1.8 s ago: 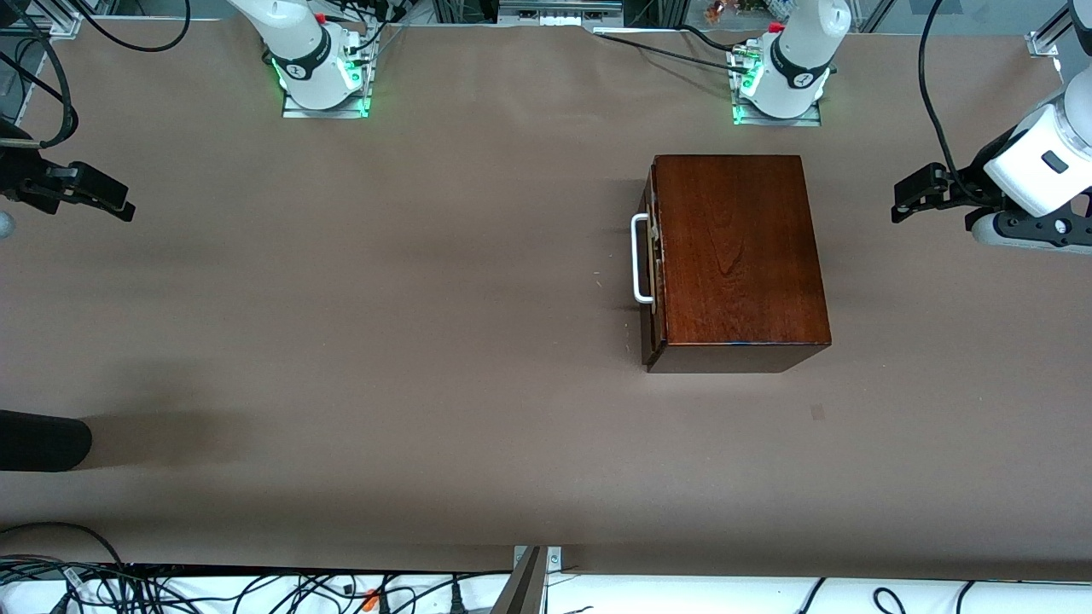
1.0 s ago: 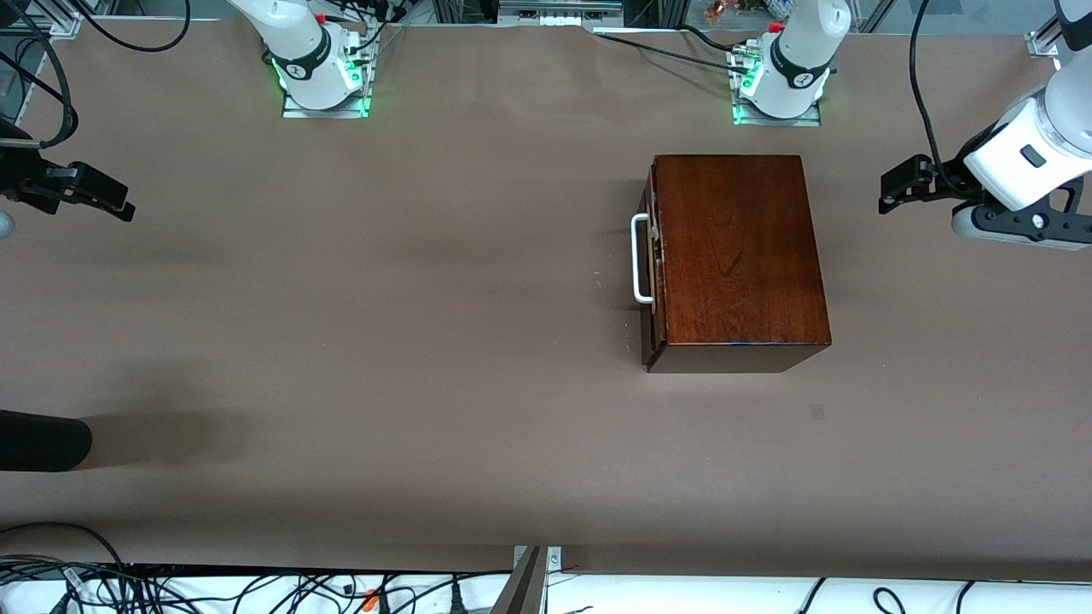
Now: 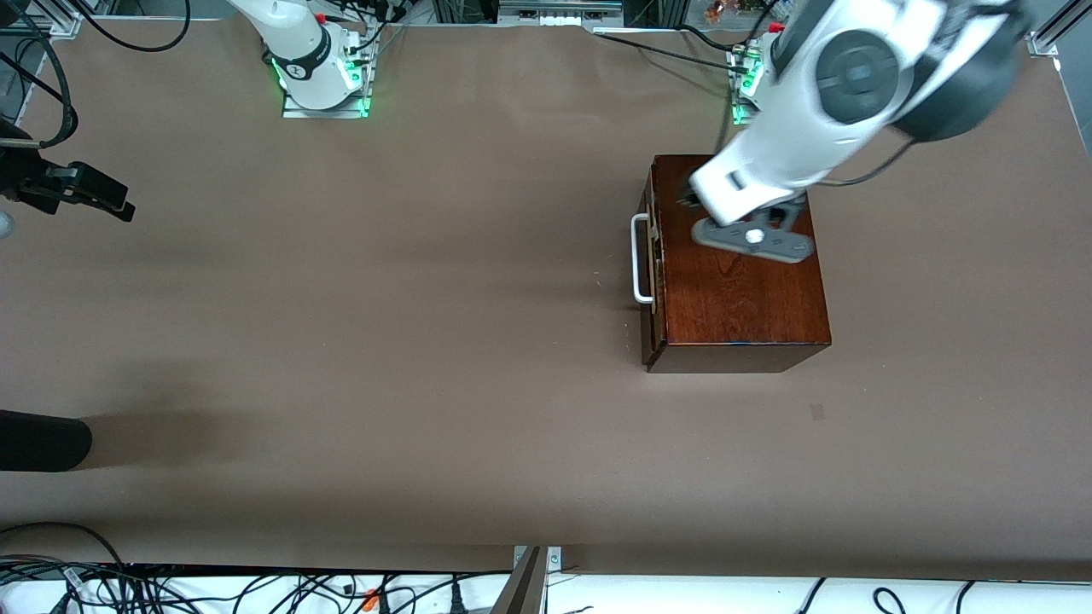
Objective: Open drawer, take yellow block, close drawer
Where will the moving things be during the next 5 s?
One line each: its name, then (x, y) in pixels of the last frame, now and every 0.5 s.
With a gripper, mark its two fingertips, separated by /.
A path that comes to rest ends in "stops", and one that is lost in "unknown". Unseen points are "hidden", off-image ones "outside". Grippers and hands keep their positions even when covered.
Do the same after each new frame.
wooden drawer with white handle: (720, 261) (720, 261) (720, 261) (720, 261) (720, 261) (720, 261) (715, 261) (699, 261) (680, 261) (671, 261) (663, 261)
robot's left gripper: (694, 206)/(755, 219) (592, 233)/(646, 237) (592, 245)/(642, 247) (601, 250)/(649, 252) (596, 253)/(644, 254) (592, 251)/(637, 251) (589, 253)/(635, 252) (567, 252)/(613, 251) (548, 253)/(594, 251) (542, 252)/(588, 251) (535, 250)/(581, 250)

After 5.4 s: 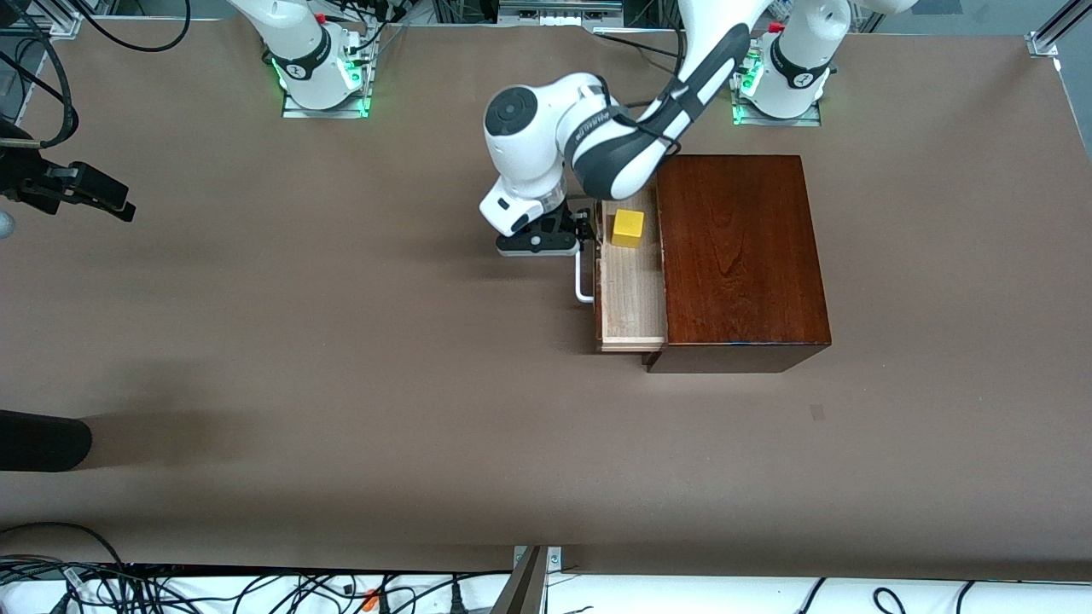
robot's left gripper: (533, 245)/(580, 244) (554, 221)/(606, 219) (654, 230)/(718, 227) (780, 232)/(849, 233) (888, 214)/(959, 220) (898, 204)/(968, 209) stops
robot's right gripper: (60, 208)/(128, 214) (60, 208)/(128, 214) (87, 208)/(152, 214) (211, 182)/(267, 207) (354, 157)/(392, 199) (505, 145)/(518, 195) (584, 156)/(582, 205) (620, 180)/(615, 226) (623, 198)/(618, 242) (628, 203)/(623, 246) (627, 218)/(624, 243)

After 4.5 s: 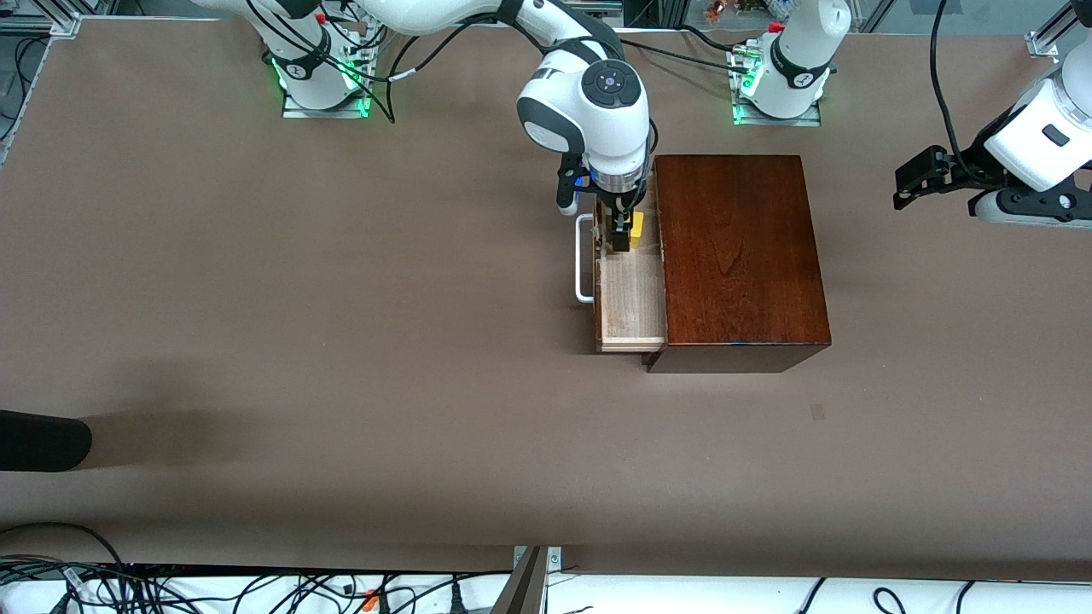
yellow block: (628, 227) (630, 223) (631, 220) (555, 209) (419, 218) (275, 219) (256, 246) (276, 263) (283, 264) (292, 267) (302, 269)
robot's right gripper: (628, 203)/(623, 246) (627, 218)/(624, 243) (629, 212)/(626, 238) (576, 186)/(578, 217) (403, 209)/(421, 239) (246, 213)/(272, 228) (244, 246)/(270, 250) (265, 267)/(290, 267) (270, 268)/(295, 267) (291, 272)/(315, 270) (280, 285)/(322, 281)

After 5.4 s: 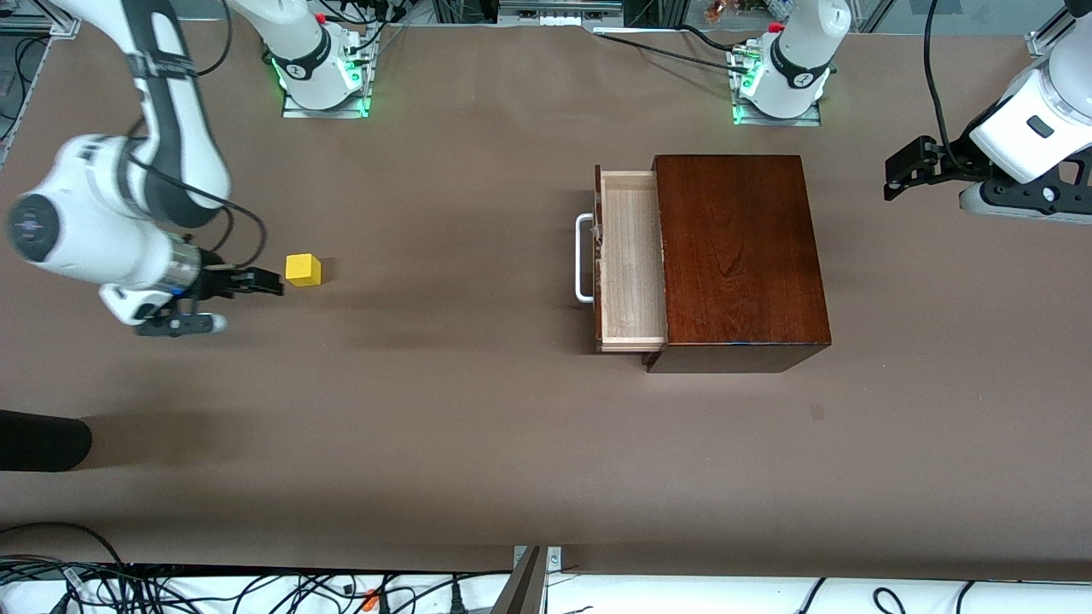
wooden drawer with white handle: (662, 261) (662, 261) (662, 261) (662, 261) (662, 261) (662, 261) (662, 261) (662, 261) (666, 261) (684, 261) (708, 261)
robot's left gripper: (889, 193)/(959, 200) (888, 193)/(959, 200) (889, 193)/(959, 200) (888, 192)/(959, 200) (881, 189)/(950, 199) (737, 186)/(787, 220) (602, 209)/(627, 258) (541, 226)/(537, 274) (571, 238)/(558, 281) (591, 240)/(582, 285) (614, 242)/(613, 289)
robot's right gripper: (236, 292)/(281, 289) (193, 276)/(243, 273) (191, 275)/(241, 274) (174, 280)/(227, 279) (153, 277)/(208, 276) (158, 272)/(211, 273) (110, 227)/(172, 227) (66, 198)/(135, 199) stops

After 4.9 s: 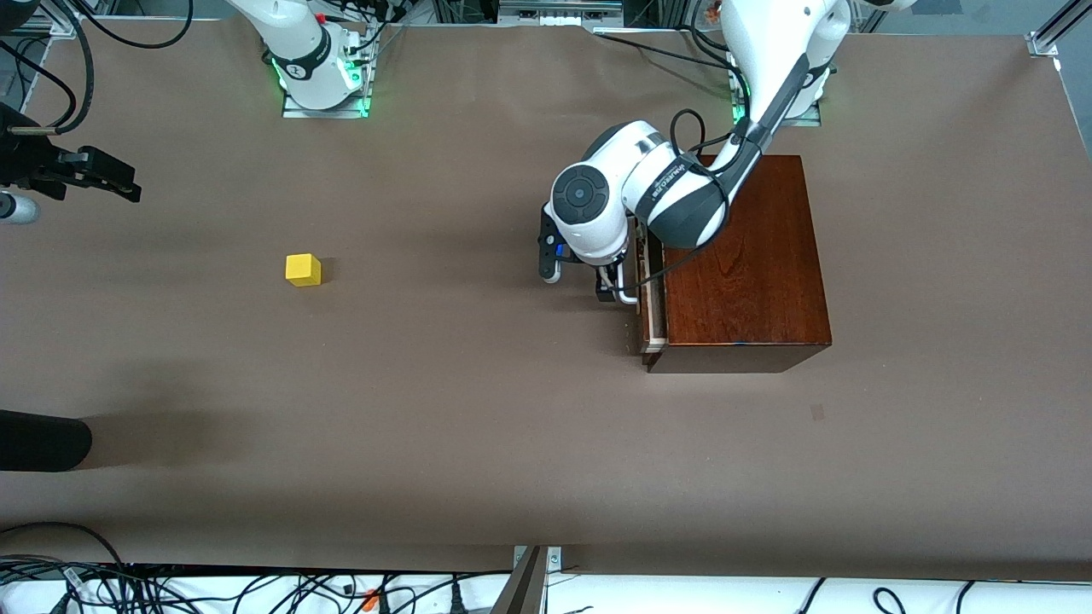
robot's left gripper: (613, 242)/(612, 289) (631, 249)/(633, 297) (619, 246)/(628, 293) (614, 236)/(647, 281) (737, 231)/(787, 269) (832, 224)/(899, 249) (908, 227)/(981, 225) (909, 210)/(980, 210) stops

